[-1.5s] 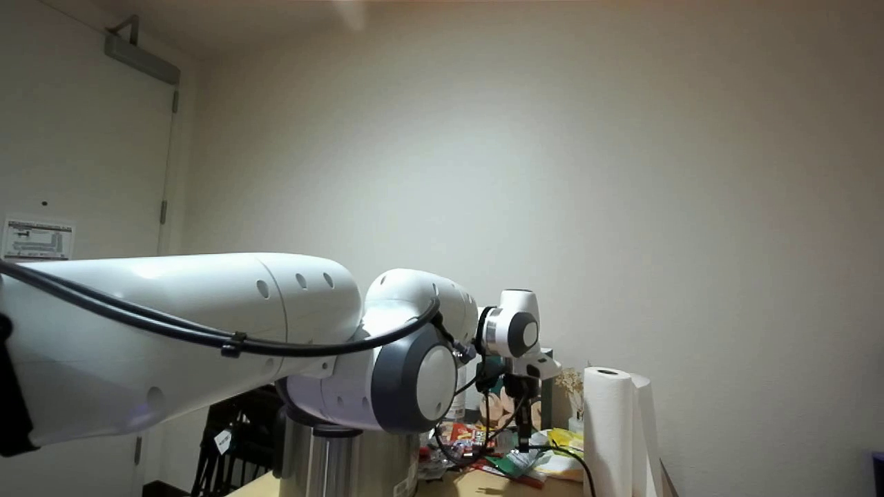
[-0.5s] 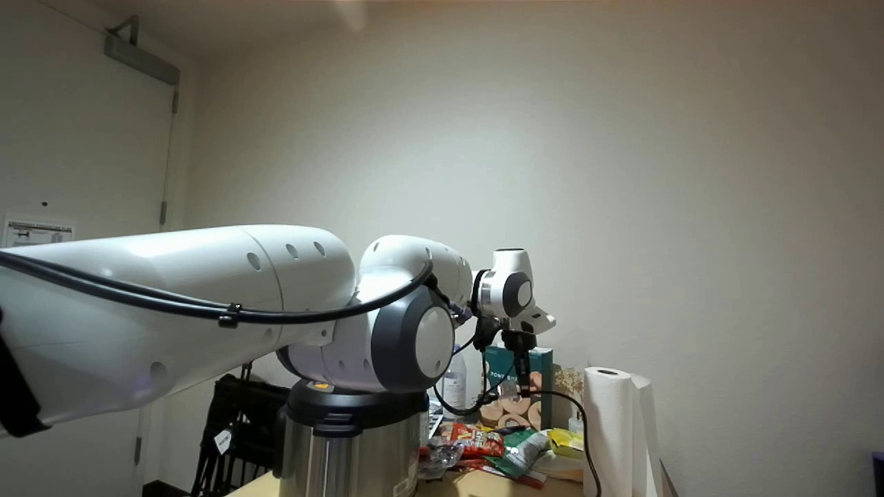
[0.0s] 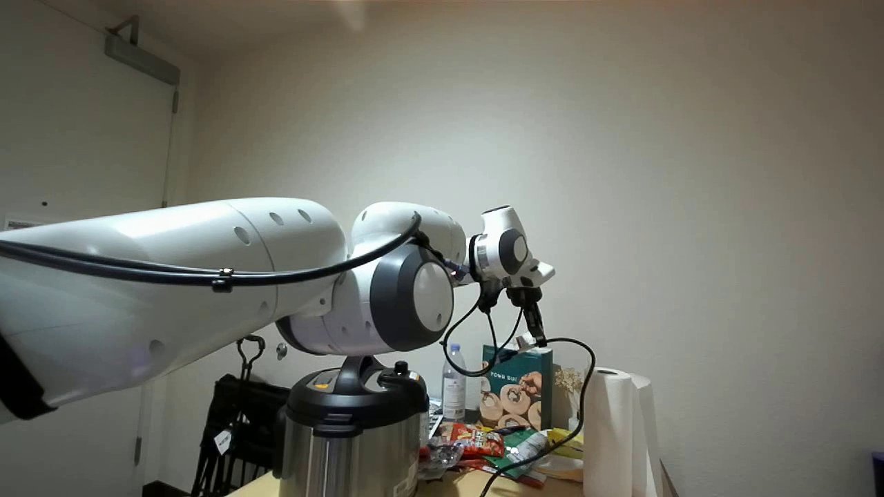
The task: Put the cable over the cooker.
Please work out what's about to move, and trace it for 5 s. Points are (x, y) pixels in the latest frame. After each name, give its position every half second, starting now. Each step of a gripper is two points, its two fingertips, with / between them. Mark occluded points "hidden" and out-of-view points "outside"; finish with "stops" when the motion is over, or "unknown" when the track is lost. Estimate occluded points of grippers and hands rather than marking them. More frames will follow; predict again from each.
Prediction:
black power cable: (580, 414) (559, 399) (538, 384) (518, 370) (514, 368) (509, 366) (501, 359) (498, 359) (479, 350) (452, 340) (439, 346)
gripper: (544, 346)/(544, 345) (512, 330)/(511, 329) (510, 327)/(509, 325) (478, 301)/(477, 299) (468, 294)/(468, 293) (457, 296)/(457, 295) (446, 294)/(446, 293) (446, 296)/(446, 295) (421, 288)/(421, 288) (393, 276)/(394, 276) (383, 278)/(384, 278)

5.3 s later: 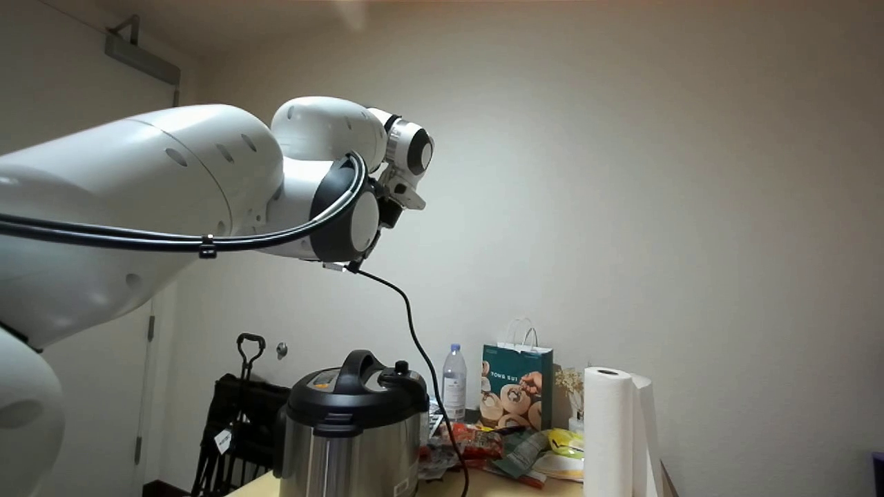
black power cable: (423, 353) (408, 360) (397, 360) (370, 359) (360, 370) (366, 379) (377, 364) (381, 363) (370, 368) (354, 416) (362, 427)
gripper: (352, 273)/(353, 273) (335, 278)/(335, 278) (328, 282)/(328, 282) (284, 300)/(284, 301) (255, 326)/(254, 327) (266, 342)/(265, 343) (296, 314)/(294, 314) (288, 322)/(287, 322) (274, 330)/(270, 331) (282, 323)/(272, 327) (286, 272)/(276, 282)

